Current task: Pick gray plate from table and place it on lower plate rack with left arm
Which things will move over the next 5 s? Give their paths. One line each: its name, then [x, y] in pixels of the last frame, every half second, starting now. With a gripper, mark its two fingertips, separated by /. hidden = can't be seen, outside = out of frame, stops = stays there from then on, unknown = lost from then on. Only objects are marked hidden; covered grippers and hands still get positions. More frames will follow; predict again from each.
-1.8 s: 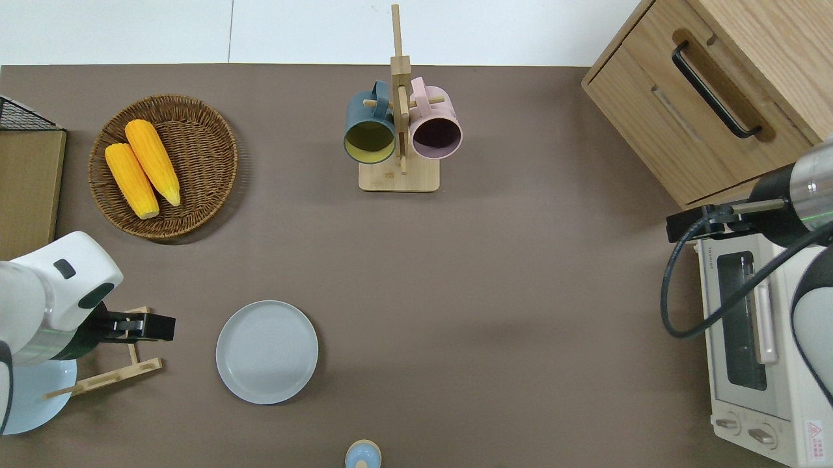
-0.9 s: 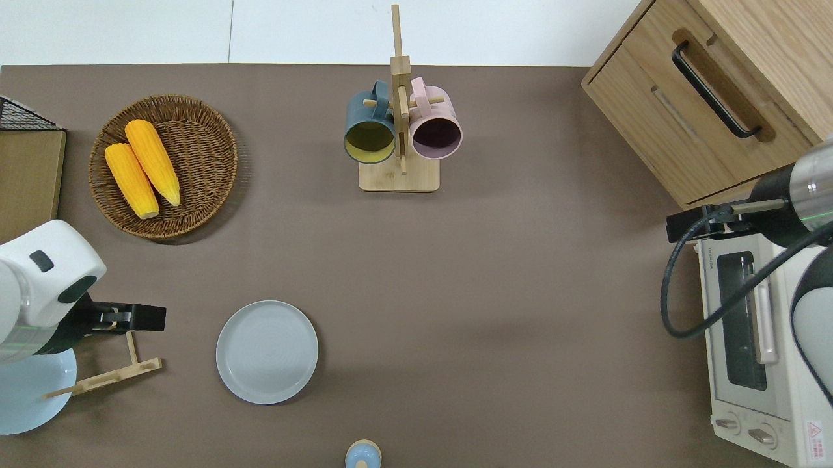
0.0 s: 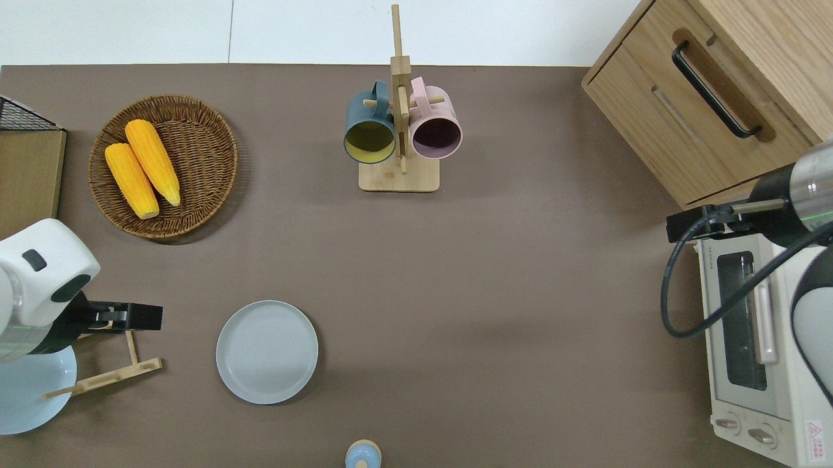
gray plate: [267, 352] [267, 352] [267, 352] [267, 352] [267, 352] [266, 352] [263, 351] [262, 351] [262, 351] [247, 362] [236, 370]
left gripper: [161, 317]/[159, 320] [202, 336]/[206, 337] [229, 346]/[234, 346] [237, 346]/[243, 346] [238, 346]/[245, 346] [237, 346]/[243, 347] [236, 346]/[237, 347] [235, 346]/[236, 347] [234, 346]/[236, 347] [212, 357]/[213, 358] [195, 364]/[196, 365]

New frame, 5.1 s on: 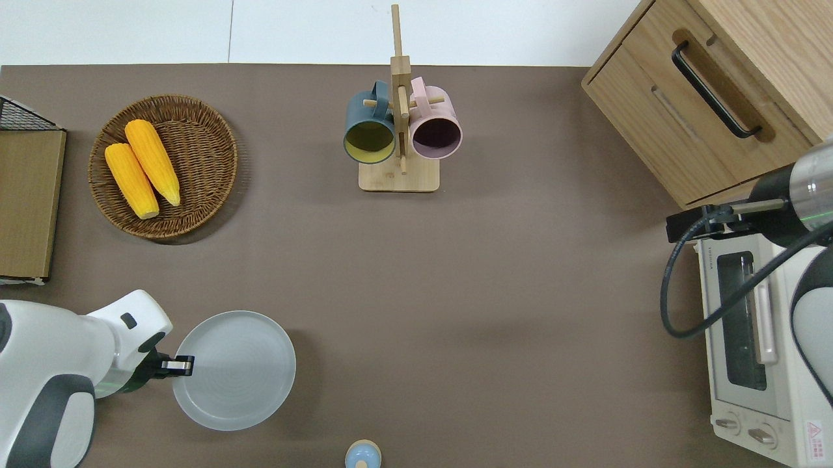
gray plate: [234, 371] [193, 378] [140, 378] [86, 369] [53, 358] [43, 350] [42, 346] [51, 340] [61, 337] [67, 337] [82, 339]
left gripper: [193, 365]/[194, 365] [143, 375]/[144, 375] [95, 376]/[96, 376] [51, 369]/[53, 369] [27, 359]/[29, 360] [25, 351]/[27, 352] [30, 344]/[33, 347] [49, 336]/[52, 339] [64, 333]/[66, 335] [72, 333]/[75, 335] [89, 335]/[92, 337]

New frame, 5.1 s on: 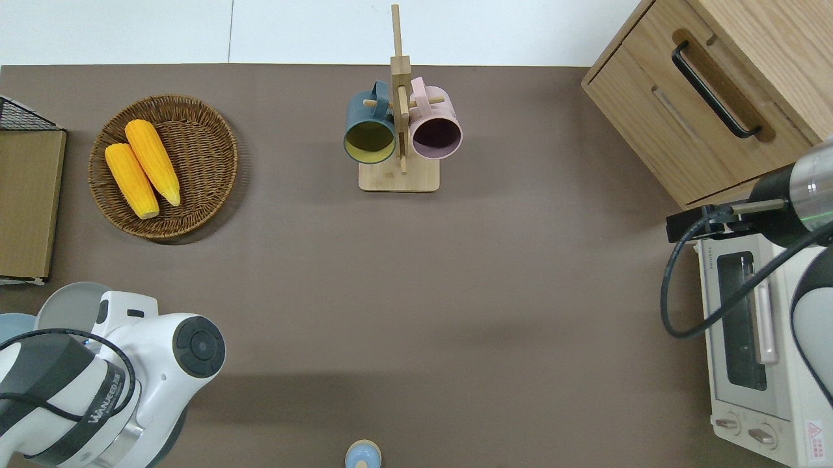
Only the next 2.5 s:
left gripper: [94, 335]/[96, 338] [97, 340]/[101, 342] [101, 344]/[105, 347] [98, 344]/[110, 347] [90, 325]/[102, 329] [90, 325]/[97, 330]

